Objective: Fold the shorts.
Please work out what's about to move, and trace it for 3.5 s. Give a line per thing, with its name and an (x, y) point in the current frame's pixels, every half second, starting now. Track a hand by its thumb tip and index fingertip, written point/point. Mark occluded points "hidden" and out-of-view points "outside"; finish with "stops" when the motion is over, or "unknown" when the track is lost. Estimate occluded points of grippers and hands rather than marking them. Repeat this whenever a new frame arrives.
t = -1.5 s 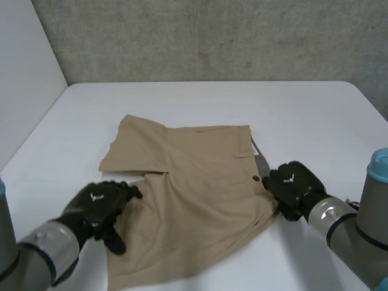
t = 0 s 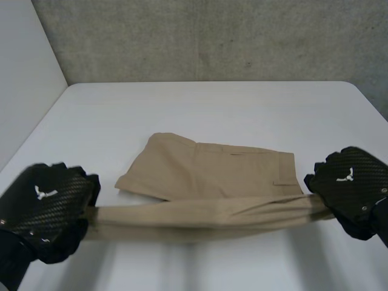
tan shorts: (207, 191) (208, 183) (210, 174) (215, 167) (219, 167) (222, 167) (239, 176) (225, 179)
left black robot hand: (87, 223)/(95, 199) (119, 166)/(125, 151) (143, 129)/(150, 109) (150, 135)/(159, 98) (149, 160)/(155, 118) (149, 185)/(152, 138) (131, 178)/(142, 124) (126, 173)/(138, 117)
right black robot hand: (324, 209)/(310, 188) (298, 174)/(288, 161) (282, 146)/(274, 132) (288, 144)/(281, 122) (303, 166)/(299, 146) (319, 187)/(316, 169) (314, 149)/(305, 129) (192, 169)/(179, 155)

